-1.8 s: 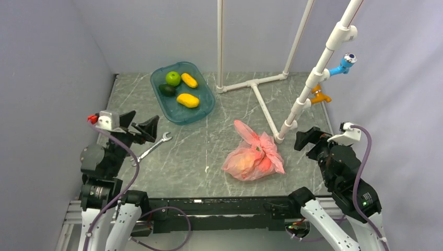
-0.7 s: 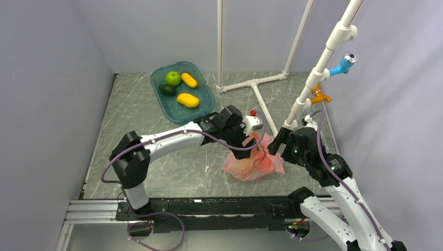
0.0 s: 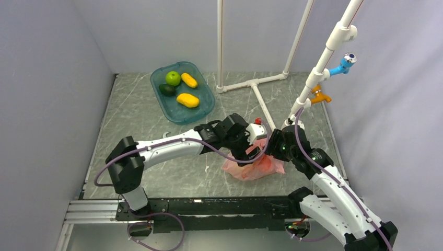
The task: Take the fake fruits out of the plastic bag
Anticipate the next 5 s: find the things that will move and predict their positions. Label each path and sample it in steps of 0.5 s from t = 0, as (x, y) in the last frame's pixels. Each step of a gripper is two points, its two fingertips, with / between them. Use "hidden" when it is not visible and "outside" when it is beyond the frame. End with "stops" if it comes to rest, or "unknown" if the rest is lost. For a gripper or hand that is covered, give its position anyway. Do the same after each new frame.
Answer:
pink plastic bag: (253, 160) (251, 159) (244, 160) (239, 161) (239, 160) (240, 158) (240, 159) (241, 155) (237, 150) (234, 152) (232, 154)
fake peach: (263, 164) (261, 163) (254, 164) (249, 165) (249, 164) (249, 162) (249, 162) (247, 163) (239, 161) (235, 162) (233, 163)
yellow-orange fake fruit: (242, 165) (241, 165) (235, 165) (230, 165) (229, 164) (229, 163) (229, 163) (229, 162) (222, 155) (219, 156) (217, 158)
robot's left gripper: (246, 146)/(253, 162) (239, 134)/(248, 148) (236, 138)/(244, 146) (238, 142)/(243, 147) (242, 145)/(242, 145) (243, 143)/(243, 143) (246, 145)/(246, 145) (241, 141)/(241, 141) (231, 129)/(236, 133) (234, 129)/(246, 143) (233, 132)/(242, 143)
robot's right gripper: (264, 148)/(275, 151) (264, 147)/(271, 149) (257, 152)/(257, 152) (253, 151)/(253, 151) (255, 148)/(260, 149) (253, 137)/(262, 139) (249, 142)/(258, 143) (262, 143)/(262, 143) (262, 144)/(263, 144) (254, 145)/(254, 145) (252, 145)/(253, 145)

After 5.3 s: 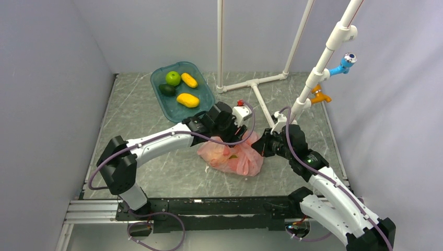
pink plastic bag: (232, 154) (233, 153) (230, 150) (229, 146) (228, 146) (227, 146) (231, 146) (229, 149) (225, 152) (227, 150) (230, 148)
fake peach: (233, 163) (233, 163) (231, 160) (228, 157) (228, 157) (229, 157) (228, 158) (224, 159) (222, 162) (224, 162) (226, 162)
yellow-orange fake fruit: (217, 158) (217, 158) (214, 154) (213, 149) (213, 149) (213, 149) (213, 149) (211, 151) (209, 154) (210, 156) (210, 157)
robot's left gripper: (233, 131)/(241, 141) (236, 135)/(237, 136) (228, 125)/(228, 125) (228, 125)/(228, 125) (229, 126)/(229, 126) (228, 125)/(228, 125) (221, 120)/(221, 120) (217, 115)/(229, 125) (228, 122)/(238, 134) (228, 125)/(229, 127) (203, 104)/(203, 104)
robot's right gripper: (252, 145)/(252, 145) (252, 146)/(252, 146) (263, 146)/(269, 148) (250, 140)/(262, 137) (235, 143)/(244, 138) (249, 138)/(250, 138) (264, 142)/(264, 142) (252, 148)/(253, 148) (245, 151)/(245, 151) (248, 149)/(248, 148) (259, 150)/(266, 151)

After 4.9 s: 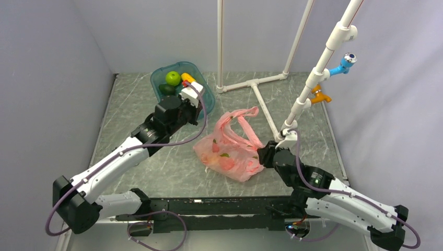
pink plastic bag: (230, 148) (230, 148) (231, 149) (231, 132) (215, 128) (211, 134) (208, 135) (208, 135) (209, 134) (211, 133) (208, 144)
fake peach: (226, 162) (227, 162) (227, 161) (224, 147) hidden hidden hidden hidden hidden hidden hidden
yellow-orange fake fruit: (210, 157) (210, 157) (210, 157) (209, 145) hidden hidden hidden hidden hidden hidden hidden
robot's left gripper: (203, 106)/(203, 106) (217, 106)/(228, 115) (224, 121)/(228, 124) (215, 110)/(215, 110) (181, 126)/(192, 128) (171, 139)/(186, 142) (184, 118)/(206, 130) (205, 111)/(221, 125) (205, 104)/(205, 104) (160, 94)/(160, 94) (172, 115)/(172, 115)
robot's right gripper: (259, 149)/(265, 149) (252, 147)/(270, 145) (251, 130)/(272, 128) (259, 107)/(260, 107) (244, 114)/(249, 113) (234, 137)/(249, 131) (239, 109)/(260, 108) (236, 97)/(255, 97) (243, 99)/(243, 99) (258, 113)/(263, 112) (241, 110)/(257, 99)

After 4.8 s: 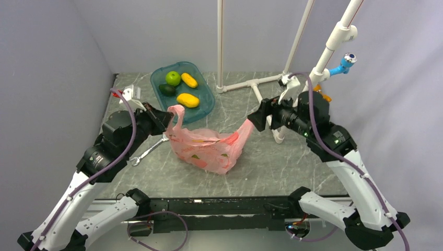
pink plastic bag: (208, 144) (209, 145) (209, 145) (206, 145) (205, 152) (207, 165) (208, 166) (212, 165) (212, 167) (209, 173) (210, 175)
fake peach: hidden hidden hidden hidden (209, 156) hidden (210, 167) stops
yellow-orange fake fruit: hidden hidden hidden hidden (196, 153) (198, 163) stops
robot's left gripper: (172, 113)/(172, 113) (170, 114)/(170, 114) (168, 115)/(168, 115) (166, 115)/(166, 115) (157, 121)/(157, 121) (149, 150)/(164, 148) (178, 147)/(181, 156) (194, 153)/(198, 157) (198, 155)/(202, 157) (183, 167)/(196, 172) (174, 177)/(192, 179)
robot's right gripper: (248, 116)/(265, 109) (193, 134)/(195, 130) (186, 141)/(186, 141) (188, 138)/(189, 137) (207, 172)/(220, 156) (201, 179)/(215, 163) (197, 170)/(212, 157) (207, 167)/(212, 163) (207, 169)/(210, 166) (201, 189)/(211, 176) (204, 198)/(217, 180)

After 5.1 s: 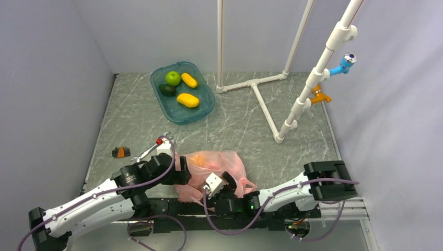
pink plastic bag: (211, 175) (211, 169) (212, 170) (214, 171) (210, 168) (206, 159) stops
fake peach: (213, 164) (213, 166) (212, 165) (212, 165) hidden (207, 155) (208, 156) (207, 157) (209, 158) (210, 156) (210, 154)
yellow-orange fake fruit: (199, 160) (204, 152) (205, 151) (206, 152) (205, 149) (202, 142) (202, 143) (202, 143) (202, 143) hidden hidden
robot's left gripper: (171, 174)/(190, 175) (173, 151)/(188, 154) (200, 168)/(207, 174) (203, 174)/(211, 180) (188, 152)/(203, 155) (179, 137)/(196, 139) (186, 148)/(202, 153) (198, 157)/(208, 164) (202, 164)/(214, 170) (207, 163)/(214, 166) (199, 153)/(214, 156)
robot's right gripper: (206, 193)/(221, 177) (204, 179)/(220, 163) (208, 179)/(212, 174) (212, 179)/(213, 178) (211, 188)/(212, 187) (208, 189)/(210, 187) (202, 171)/(220, 159) (215, 155)/(234, 143) (218, 165)/(234, 153) (222, 155)/(222, 155) (218, 153)/(219, 153)

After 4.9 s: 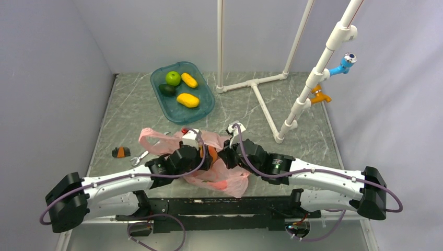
pink plastic bag: (206, 162) (210, 157) (218, 161) (220, 161) (226, 161) (233, 164) (235, 164) (233, 163) (226, 161) (216, 156) (212, 155)
fake peach: (210, 154) hidden (218, 155) (212, 160) (195, 128) (177, 106) (175, 104) (180, 110) (175, 104) stops
yellow-orange fake fruit: hidden hidden hidden (212, 140) (214, 145) (222, 144) (223, 146) (222, 148) (217, 146) (212, 143) (209, 141)
robot's left gripper: (198, 155)/(212, 158) (203, 150)/(219, 153) (211, 146)/(223, 148) (206, 159)/(215, 164) (186, 116)/(198, 122) (168, 97)/(181, 99) (169, 104)/(181, 102) (167, 105)/(184, 102) (158, 113)/(176, 113) (161, 158)/(175, 162) (172, 161)/(181, 165)
robot's right gripper: (218, 153)/(219, 153) (220, 155)/(220, 155) (228, 161)/(228, 161) (237, 159)/(237, 159) (242, 161)/(243, 161) (257, 159)/(258, 159) (257, 156)/(258, 156) (255, 155)/(256, 155) (247, 157)/(247, 157) (236, 154)/(236, 154) (229, 154)/(229, 154)

